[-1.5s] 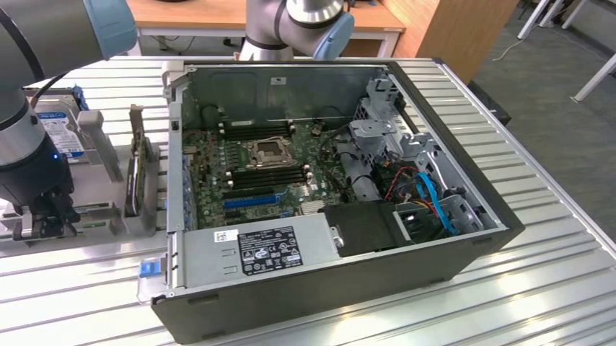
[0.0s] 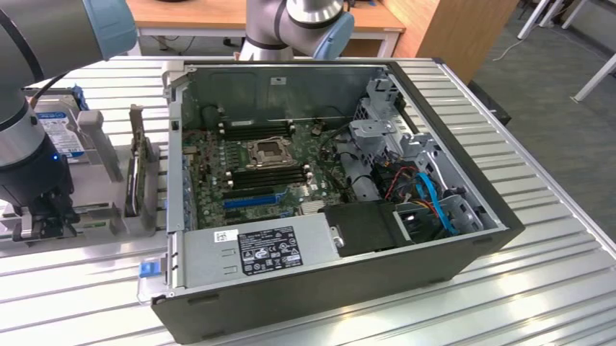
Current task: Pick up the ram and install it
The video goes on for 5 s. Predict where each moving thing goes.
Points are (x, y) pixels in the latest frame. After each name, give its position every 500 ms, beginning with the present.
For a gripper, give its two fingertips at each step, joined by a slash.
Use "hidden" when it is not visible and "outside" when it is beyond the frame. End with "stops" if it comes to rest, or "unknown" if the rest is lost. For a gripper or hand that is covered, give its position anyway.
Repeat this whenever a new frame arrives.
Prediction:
green RAM stick: (52, 233) (52, 233) (52, 233) (52, 233) (52, 232) (52, 231) (50, 229) (48, 227) (46, 224) (43, 221) (41, 217)
black robot gripper: (72, 235)/(68, 223) (72, 234)/(69, 224) (72, 232)/(70, 225) (72, 230)/(71, 226) (72, 229)/(71, 225) (71, 227)/(70, 224) (70, 225)/(69, 222) (67, 223)/(66, 220) (65, 220)/(64, 217) (62, 217)/(61, 214) (59, 214)/(58, 211)

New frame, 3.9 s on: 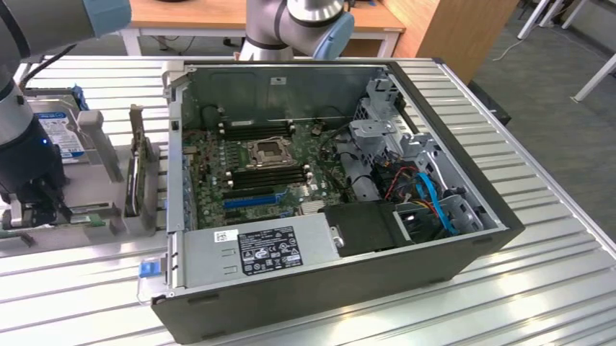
green RAM stick: (46, 225) (44, 221) (41, 218) (39, 215) (36, 211) (33, 207) (30, 202) (26, 198) (23, 193) (20, 189) (18, 185)
black robot gripper: (65, 221)/(64, 218) (62, 218)/(62, 215) (59, 214)/(59, 211) (56, 211)/(56, 208) (54, 207)/(53, 204) (50, 203)/(49, 200) (47, 199)/(46, 196) (44, 195)/(43, 192) (40, 190)/(39, 187) (36, 186)/(36, 183) (33, 182)/(33, 179)

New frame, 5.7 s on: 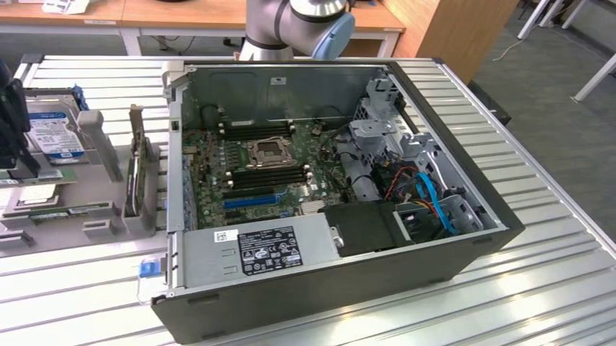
green RAM stick: (13, 179) (11, 174) (9, 169) (6, 164) (4, 159) (2, 154) (1, 149) (0, 144) (0, 138) (0, 134) (3, 131)
black robot gripper: (27, 176)/(27, 173) (24, 171)/(24, 168) (20, 166)/(20, 163) (17, 161)/(17, 159) (14, 157)/(14, 154) (10, 152)/(10, 149) (7, 146)/(7, 143) (3, 141)/(4, 138) (1, 135)/(2, 133) (0, 130)/(0, 127) (5, 128)/(5, 125)

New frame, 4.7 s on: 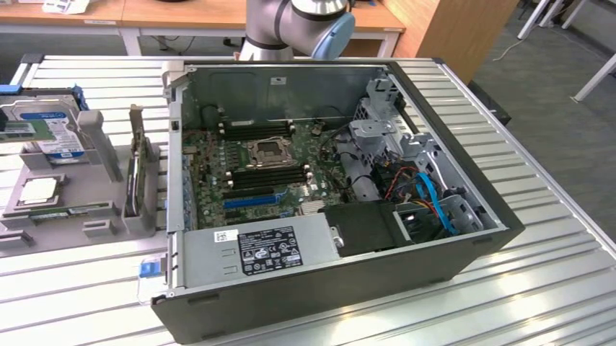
green RAM stick: (0, 132) (5, 131) (9, 131) (14, 130) (18, 130) (26, 129) (36, 129) (46, 129) (57, 128) (68, 127) (80, 127)
black robot gripper: (0, 128)/(0, 125) (8, 128)/(9, 125) (17, 127)/(17, 124) (25, 127)/(26, 124) (33, 127)/(34, 123) (43, 127)/(44, 123) (54, 126)/(55, 122) (65, 126)/(66, 122) (77, 125)/(78, 121) (90, 124)/(91, 120) (103, 124)/(104, 120)

